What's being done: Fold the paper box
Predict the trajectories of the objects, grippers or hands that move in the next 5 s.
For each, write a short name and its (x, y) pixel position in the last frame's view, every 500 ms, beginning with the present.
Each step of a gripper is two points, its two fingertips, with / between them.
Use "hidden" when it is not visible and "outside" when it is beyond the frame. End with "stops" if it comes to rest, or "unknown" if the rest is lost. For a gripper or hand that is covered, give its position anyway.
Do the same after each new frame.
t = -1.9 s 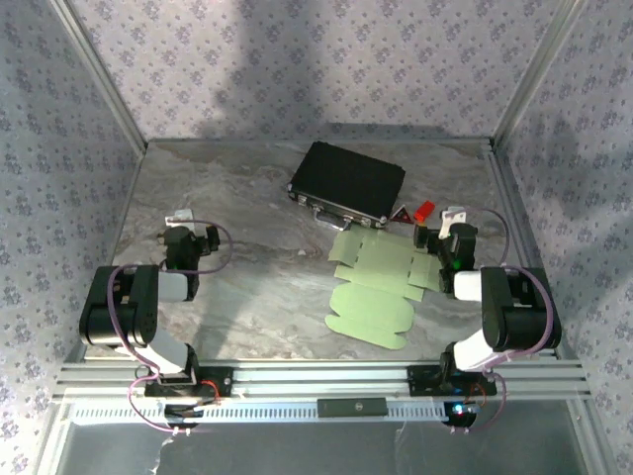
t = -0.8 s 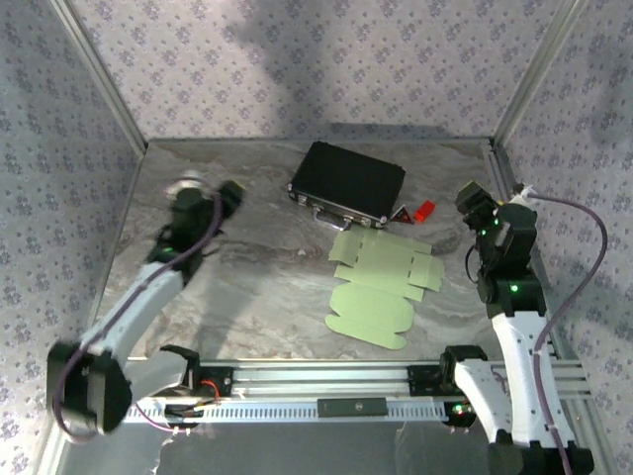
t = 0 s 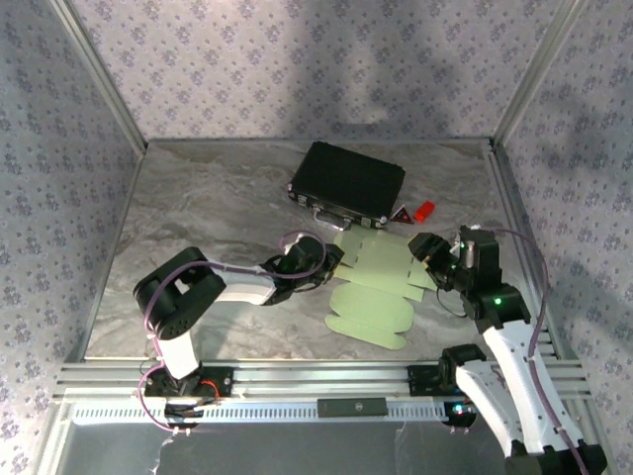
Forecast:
light green paper box blank: (380, 285) (380, 285) (380, 285) (377, 284) (369, 282) (328, 256) (291, 235) (270, 230) (261, 228) stops
robot's left gripper: (338, 261)/(342, 254) (336, 266)/(339, 258) (337, 262)/(339, 255) (338, 257)/(338, 257) (337, 248)/(337, 247) (315, 220)/(316, 220) (277, 196)/(278, 195) (270, 198)/(270, 197) stops
robot's right gripper: (411, 242)/(424, 259) (411, 243)/(423, 260) (410, 244)/(422, 261) (407, 247)/(419, 264) (409, 247)/(421, 264) (408, 239)/(421, 256) (366, 217)/(384, 222) (331, 218)/(342, 216) (317, 216)/(325, 211) (315, 210)/(322, 205) (313, 212)/(318, 208)

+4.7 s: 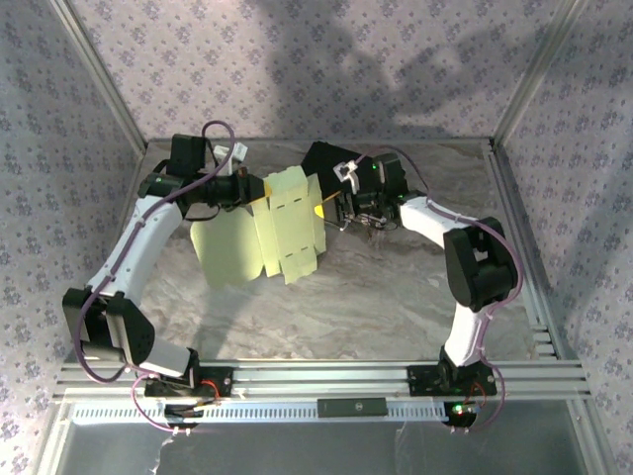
light green paper box blank: (262, 230) (264, 226) (265, 223) (299, 204) (315, 205) (328, 231) (328, 217) (331, 214) (332, 213) (327, 207) (314, 235)
robot's left gripper: (269, 193)/(269, 192) (268, 193)/(268, 193) (250, 189)/(264, 180) (242, 195)/(261, 197) (250, 237)/(272, 251) (223, 227)/(250, 240) (231, 210)/(262, 225) (258, 206)/(284, 225) (282, 206)/(285, 209) (283, 199)/(284, 199) (265, 227)/(266, 227)
robot's right gripper: (315, 211)/(321, 206) (312, 214)/(316, 211) (311, 208)/(311, 208) (323, 189)/(323, 190) (357, 178)/(358, 178) (357, 196)/(357, 197) (351, 195)/(351, 195) (353, 193)/(353, 193) (352, 190)/(352, 190) (405, 142)/(414, 184) (383, 157)/(402, 191)

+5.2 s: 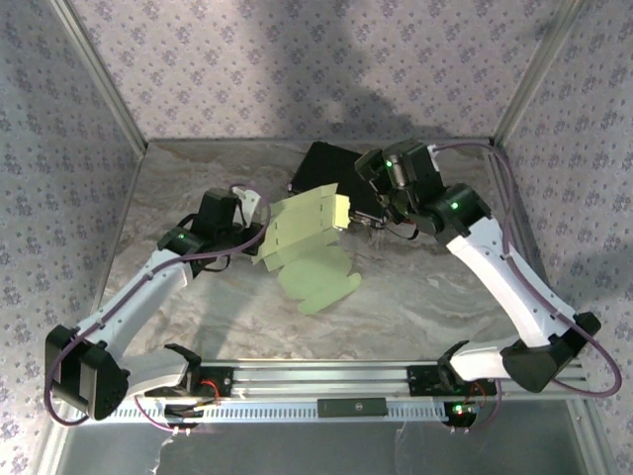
light green paper box blank: (309, 246) (318, 273) (319, 284) (319, 280) (320, 275) (320, 272) stops
robot's left gripper: (262, 231)/(263, 232) (275, 257)/(276, 257) (272, 257)/(273, 258) (271, 253)/(272, 254) (270, 252)/(271, 252) (270, 252)/(271, 252) (267, 252)/(268, 252) (259, 255)/(267, 258) (243, 221)/(262, 213) (275, 244)/(291, 231) (282, 250)/(298, 236)
robot's right gripper: (366, 166)/(387, 196) (335, 198)/(355, 219) (322, 224)/(333, 243) (327, 224)/(335, 247) (314, 220)/(318, 235) (314, 223)/(315, 229) (313, 226)/(314, 229) stops

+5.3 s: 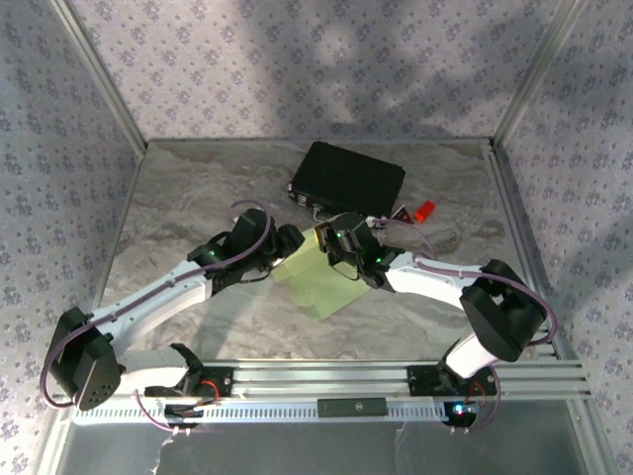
light green paper box blank: (320, 266) (321, 265) (320, 266) (322, 268) (326, 263) (321, 249) (318, 243) (318, 241) (323, 244) (325, 253) (328, 261)
robot's left gripper: (284, 252)/(300, 238) (291, 248)/(302, 237) (294, 244)/(298, 239) (273, 236)/(287, 221) (247, 262)/(248, 259) (264, 243)/(267, 239) (278, 241)/(281, 237) (288, 236)/(293, 232) (293, 241)/(298, 238) (296, 248)/(298, 247) (288, 253)/(301, 250)
robot's right gripper: (316, 230)/(316, 230) (317, 229)/(317, 230) (318, 233)/(318, 233) (321, 232)/(321, 233) (341, 222)/(341, 222) (343, 206)/(343, 206) (346, 203)/(346, 203) (345, 202)/(345, 203) (341, 205)/(341, 205) (337, 212)/(337, 212) (341, 217)/(341, 217)

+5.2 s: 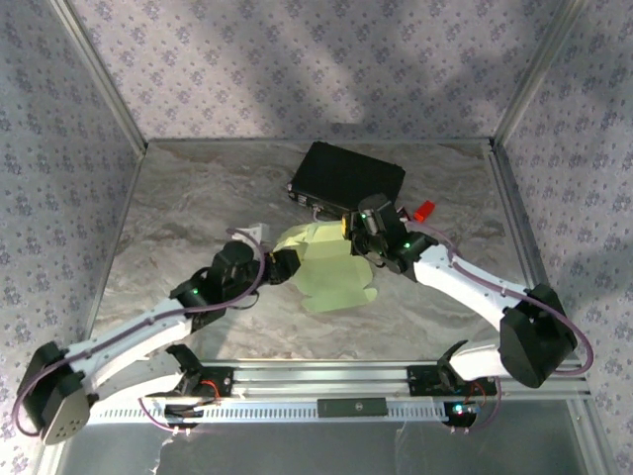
light green paper box blank: (328, 264) (345, 274) (348, 271) (351, 269) (354, 267) (355, 268) (357, 269) (352, 269) (348, 271) (344, 273) (341, 274)
robot's left gripper: (284, 257)/(298, 254) (246, 255)/(254, 252) (261, 269)/(268, 269) (286, 276)/(292, 278) (300, 274)/(307, 277) (305, 273)/(315, 278) (308, 273)/(321, 278) (303, 272)/(316, 277) (282, 273)/(296, 277) (287, 277)/(301, 281) (287, 277)/(309, 283)
robot's right gripper: (345, 223)/(345, 223) (344, 231)/(344, 232) (340, 238)/(340, 238) (336, 237)/(336, 238) (335, 235)/(336, 236) (335, 236)/(336, 236) (337, 238)/(337, 238) (335, 241)/(335, 241) (315, 243)/(315, 243) (322, 247)/(322, 247) (322, 246)/(322, 247)

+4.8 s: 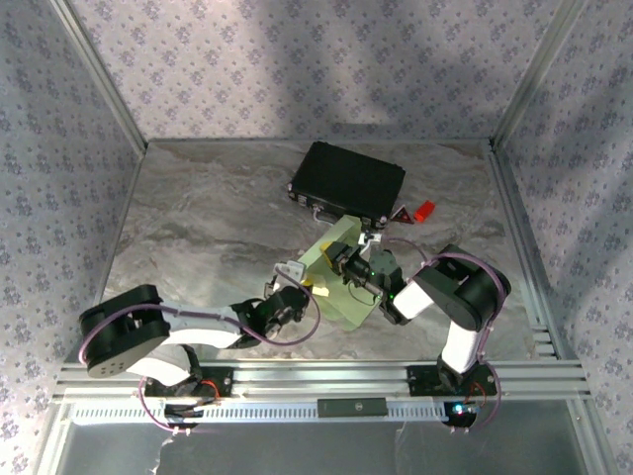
robot's left gripper: (291, 278)/(307, 282) (289, 277)/(310, 283) (290, 280)/(317, 287) (292, 275)/(317, 280) (288, 273)/(308, 275) (290, 272)/(296, 272) (288, 272)/(307, 274) (284, 275)/(306, 278) (282, 273)/(301, 279) (257, 288)/(273, 291) (281, 287)/(296, 294)

